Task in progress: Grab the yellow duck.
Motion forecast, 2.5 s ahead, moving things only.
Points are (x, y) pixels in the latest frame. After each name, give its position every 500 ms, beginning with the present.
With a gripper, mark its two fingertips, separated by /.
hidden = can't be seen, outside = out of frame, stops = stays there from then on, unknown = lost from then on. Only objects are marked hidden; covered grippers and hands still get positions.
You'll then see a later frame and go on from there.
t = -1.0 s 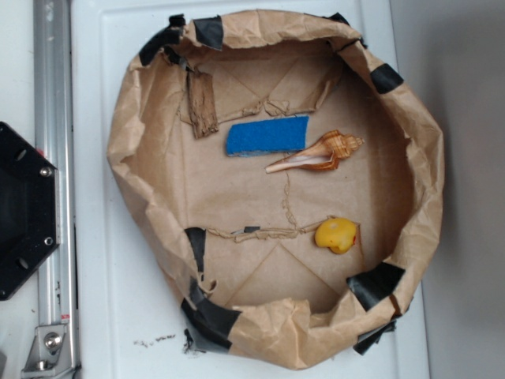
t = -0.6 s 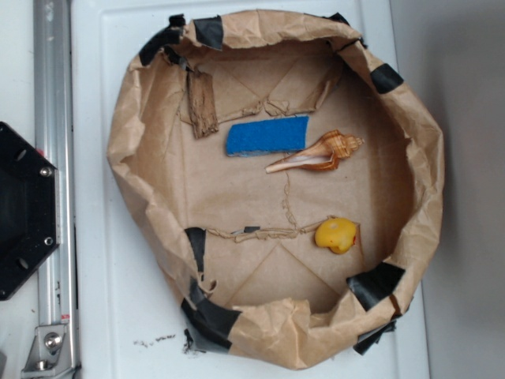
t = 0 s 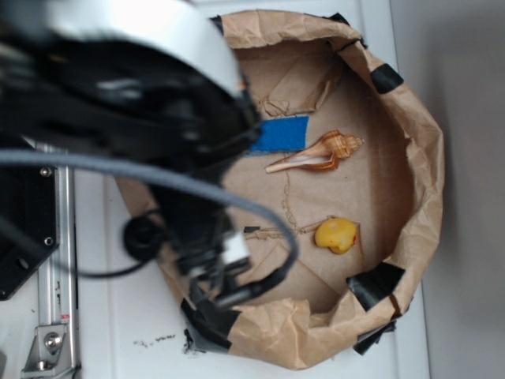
orange spiral seashell: (320, 153) (320, 153) (320, 153) (327, 158) (335, 162) (335, 162)
black robot gripper: (227, 186)/(197, 237) (271, 179)/(254, 234) (314, 172)/(312, 231) (323, 189)/(318, 244) (331, 205)/(324, 257) (310, 230)/(304, 265)

